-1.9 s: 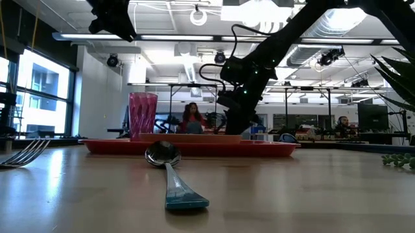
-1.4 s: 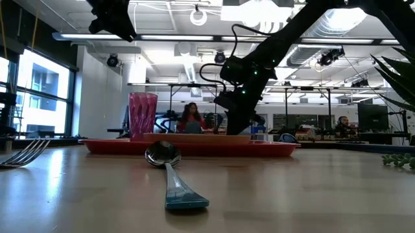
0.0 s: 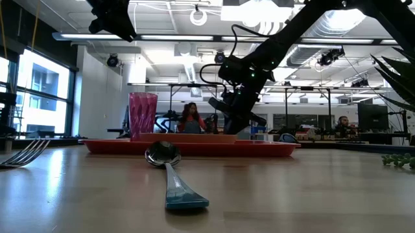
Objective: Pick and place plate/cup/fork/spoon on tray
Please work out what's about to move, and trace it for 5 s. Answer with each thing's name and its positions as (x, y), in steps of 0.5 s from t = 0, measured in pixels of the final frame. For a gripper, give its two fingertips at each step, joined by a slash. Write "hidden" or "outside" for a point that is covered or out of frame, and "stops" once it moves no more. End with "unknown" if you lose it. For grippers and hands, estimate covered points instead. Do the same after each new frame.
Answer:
robot's left gripper: (132, 42)/(135, 38) (132, 42)/(135, 38) (132, 42)/(135, 38) (132, 42)/(135, 39) (131, 42)/(134, 39) (131, 43)/(134, 40) (133, 50)/(136, 47) (130, 55)/(133, 52) (126, 57)/(129, 54) stops
robot's right gripper: (223, 138)/(225, 139) (225, 130)/(229, 131) (215, 93)/(218, 97) (194, 35)/(197, 42) outside outside (173, 24)/(178, 32) (174, 72)/(182, 80) (170, 114)/(189, 127) (158, 138)/(179, 151) (155, 159)/(177, 170)

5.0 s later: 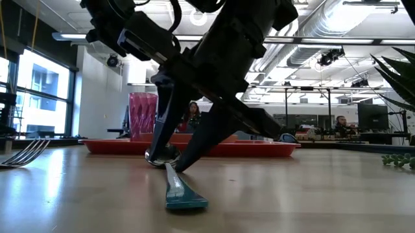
metal spoon with teal handle: (173, 175) (176, 175) (186, 174) (196, 173) (195, 123) (195, 58) (225, 36) (247, 20) (267, 35) (268, 71) (265, 99)
robot's right gripper: (155, 159)/(177, 170) (173, 171)/(183, 176) (184, 177)/(192, 179) (190, 175)/(191, 175) (174, 118)/(174, 118) (186, 55)/(186, 55) (217, 37)/(217, 37) (239, 24)/(239, 24) (267, 35)/(267, 35) (270, 76)/(270, 76) (265, 110)/(265, 110)

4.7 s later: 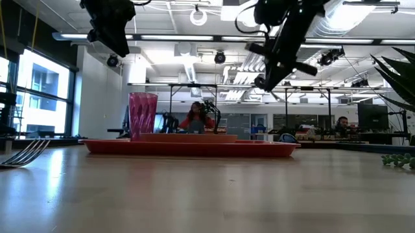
metal spoon with teal handle: (267, 87) (265, 107) (263, 128) (262, 137) (261, 140) stops
robot's left gripper: (125, 57)/(128, 55) (125, 57)/(128, 55) (125, 57)/(128, 55) (125, 57)/(128, 55) (125, 57)/(128, 55) (125, 57)/(128, 55) (125, 57)/(128, 55) (125, 57)/(128, 55) (116, 54)/(120, 50) (102, 48)/(106, 43) (87, 39)/(94, 34)
robot's right gripper: (266, 92)/(266, 92) (261, 122)/(261, 122) (262, 140)/(262, 140) (261, 142)/(261, 142) (262, 150)/(262, 150) (261, 150)/(263, 150) (258, 144)/(263, 145) (252, 121)/(257, 122) (234, 62)/(239, 63) (240, 15)/(244, 17) outside/(254, 1)

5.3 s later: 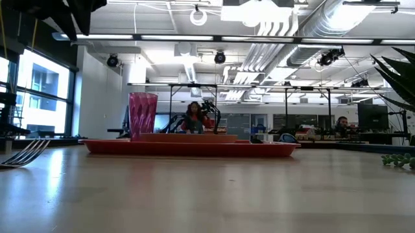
metal fork with orange handle: (17, 157) (17, 157) (17, 157) (17, 157) (17, 157) (17, 157) (40, 137) (78, 102) (122, 88) (169, 80) (215, 71)
robot's left gripper: (76, 42)/(85, 38) (39, 59)/(53, 57) (5, 78)/(24, 77) outside/(5, 111) outside outside outside (85, 111)/(85, 111) (173, 81)/(174, 81) (216, 71)/(216, 71) (219, 70)/(219, 70)

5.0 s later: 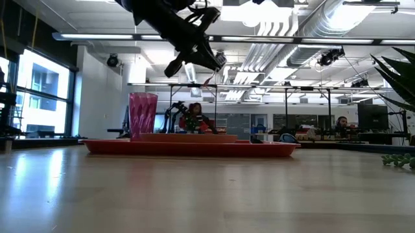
metal fork with orange handle: (215, 71) (219, 55) (218, 52) (225, 65) (233, 83) (237, 80) (241, 74) (246, 89) (251, 111) (251, 136) (250, 141)
robot's left gripper: (219, 70)/(219, 70) (225, 48)/(225, 48) (221, 51)/(221, 51) (225, 68)/(225, 68) (235, 84)/(235, 84) (239, 81)/(239, 81) (238, 67)/(238, 67) (249, 87)/(249, 87) (246, 110)/(246, 110) (247, 133)/(248, 133) (246, 140)/(247, 140)
robot's right gripper: (254, 3)/(257, 4) (254, 3)/(258, 5) outside (263, 27)/(268, 28) (268, 14)/(272, 15) (272, 17)/(276, 18) (273, 20)/(277, 20) stops

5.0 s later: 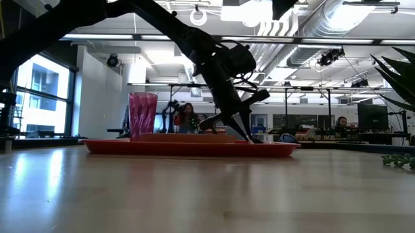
robot's left gripper: (246, 140)/(247, 140) (244, 141)/(245, 141) (243, 142)/(245, 141) (250, 137)/(252, 135) (241, 101)/(243, 99) (205, 49)/(207, 48) (167, 38)/(168, 37) (144, 47)/(145, 45) (142, 49)/(142, 48) (142, 49)/(142, 48) (144, 47)/(145, 45)
robot's right gripper: (273, 21)/(276, 21) (273, 21)/(276, 21) (273, 21)/(276, 21) (273, 21)/(275, 22) (271, 20)/(274, 22) (270, 17)/(273, 19) (267, 13)/(272, 15) (253, 42)/(259, 45) (244, 83)/(249, 86) (235, 109)/(241, 112) (240, 127)/(245, 130)

